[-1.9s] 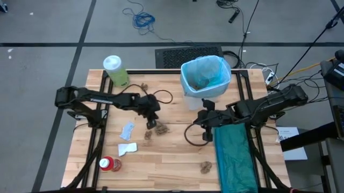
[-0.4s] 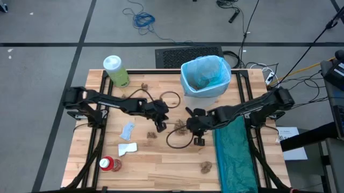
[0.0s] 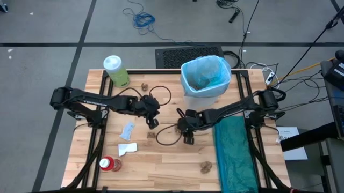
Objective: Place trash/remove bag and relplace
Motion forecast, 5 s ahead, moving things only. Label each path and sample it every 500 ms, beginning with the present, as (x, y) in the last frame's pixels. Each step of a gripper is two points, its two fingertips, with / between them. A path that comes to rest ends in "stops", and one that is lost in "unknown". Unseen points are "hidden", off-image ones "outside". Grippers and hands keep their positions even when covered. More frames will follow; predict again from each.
large crumpled brown paper: (181, 128) hidden (180, 122) (197, 80) (200, 73) hidden hidden hidden hidden hidden hidden
small brown paper wad: (152, 135) (150, 135) (152, 136) (157, 140) stops
small brown paper wad: (144, 87) (144, 87) (144, 87) (144, 87) (144, 87) hidden hidden hidden (162, 69) (179, 73) (195, 77)
robot's left gripper: (159, 113)/(159, 113) (145, 128)/(145, 128) (152, 132)/(152, 132) (168, 127)/(168, 127) (156, 106)/(156, 106) (144, 87)/(145, 87) (143, 85)/(146, 88) (150, 83)/(150, 83) (163, 72)/(163, 72) (184, 66)/(184, 66) (199, 68)/(199, 70)
robot's right gripper: (182, 133)/(182, 126) (181, 127)/(181, 127) (181, 122)/(181, 122) (198, 80)/(198, 79) (200, 77)/(204, 71) (198, 79)/(206, 70) (198, 79)/(206, 70) (204, 78)/(207, 72) (210, 86)/(210, 86) stops

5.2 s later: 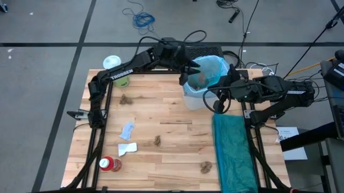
light blue paper scrap: (127, 131) (127, 131) (127, 131) (127, 131) (138, 131) (164, 127) (171, 127) (170, 128) (170, 128) (176, 129) (177, 131)
robot's left gripper: (199, 67)/(199, 72) (167, 77)/(167, 78) (142, 101)/(142, 101) (129, 118)/(129, 118) (139, 128)/(139, 128) (171, 125)/(171, 125) (168, 120)/(168, 120) (157, 123)/(157, 123) (162, 129)/(162, 129) (171, 136)/(171, 136) (172, 137)/(172, 137)
robot's right gripper: (208, 88)/(208, 88) (210, 89)/(210, 89) (206, 95)/(206, 95) (199, 107)/(199, 107) (197, 108)/(197, 108) (197, 109)/(197, 109) (197, 114)/(197, 114) (194, 132)/(194, 132) (186, 132)/(186, 132) (180, 134)/(180, 133) (180, 142)/(181, 135)

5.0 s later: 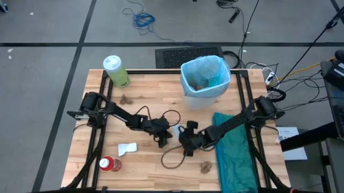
light blue paper scrap: (177, 131) (179, 132) (180, 131) (179, 127) (184, 101) (194, 80) (196, 84) stops
robot's left gripper: (172, 137)/(172, 137) (172, 136)/(172, 136) (173, 136)/(173, 136) (174, 132)/(174, 132) (151, 144)/(151, 144) (137, 154)/(137, 154) (125, 160)/(125, 160) (104, 167)/(104, 167) (103, 169)/(103, 169) (103, 168)/(104, 170) (102, 160)/(105, 168)
robot's right gripper: (180, 142)/(181, 135) (182, 141)/(183, 134) (185, 136)/(185, 136) (184, 132)/(184, 132) (193, 106)/(193, 106) (203, 83)/(203, 83) (202, 84)/(204, 82) (199, 90)/(205, 81) (199, 91)/(205, 81) (199, 91)/(206, 81) (192, 110)/(195, 99)

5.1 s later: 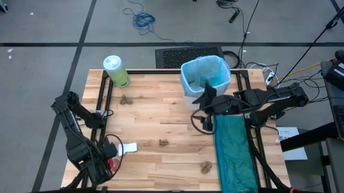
red-labelled plastic bottle: (110, 164) (110, 164) (110, 164) (110, 164) (110, 164) (110, 164) (126, 165) (147, 144) (163, 118) (178, 94) (186, 78)
robot's left gripper: (102, 159)/(105, 168) (101, 158)/(105, 167) (103, 158)/(107, 167) (103, 159)/(107, 168) (104, 159)/(107, 168) (104, 161)/(107, 167) (115, 161)/(117, 168) (135, 140)/(138, 148) (148, 115)/(151, 123) (163, 92)/(165, 100) (168, 77)/(170, 86)
robot's right gripper: (191, 116)/(192, 103) (191, 120)/(192, 107) (190, 127)/(190, 114) (191, 130)/(189, 117) (191, 130)/(189, 117) (191, 130)/(190, 117) (191, 130)/(190, 117) (190, 127)/(189, 114) (190, 125)/(189, 112) (194, 117)/(195, 103) (201, 102)/(206, 91)

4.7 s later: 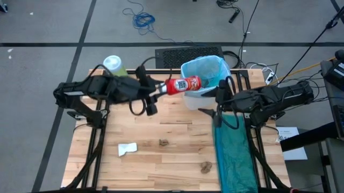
crumpled brown paper: hidden hidden (126, 100) (126, 100) (126, 100) hidden hidden hidden (126, 100) (129, 99) (139, 96)
red-labelled plastic bottle: (181, 85) (189, 74) (196, 69) (201, 77) stops
robot's left gripper: (164, 82)/(166, 91) (173, 74)/(174, 82) (184, 59)/(186, 68) (184, 55)/(186, 67) (162, 78)/(162, 78) (143, 96)/(143, 96) (127, 95)/(127, 95) (125, 94)/(126, 95) (120, 96)/(124, 99) (122, 97)/(125, 99) (139, 92)/(139, 92)
robot's right gripper: (198, 108)/(201, 96) (204, 99)/(209, 88) (206, 96)/(212, 85) (207, 92)/(213, 81) (207, 94)/(213, 83) (207, 100)/(212, 87) (207, 101)/(212, 88) (202, 104)/(207, 92) (200, 105)/(204, 93) stops

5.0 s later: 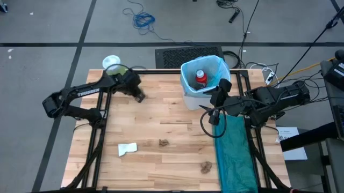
crumpled brown paper: (139, 96) (172, 76) (193, 72) hidden hidden hidden hidden hidden hidden hidden hidden
white paper scrap: (127, 148) (127, 148) (127, 148) (127, 148) (127, 148) (127, 148) (127, 148) (127, 148) hidden (128, 148) (137, 144)
robot's left gripper: (139, 92)/(139, 92) (169, 65)/(169, 65) (194, 64)/(194, 64) (195, 68)/(195, 74) (164, 101)/(163, 107) (155, 108)/(155, 115) (144, 127)/(144, 133) (131, 144)/(132, 150) (119, 141)/(120, 147) (122, 146)/(124, 152) (125, 149)/(125, 149)
robot's right gripper: (200, 105)/(203, 93) (201, 96)/(205, 85) (210, 87)/(215, 76) (214, 85)/(219, 75) (214, 89)/(219, 78) (212, 108)/(215, 99) (210, 129)/(211, 120) (207, 130)/(209, 122) (208, 131)/(209, 123) stops

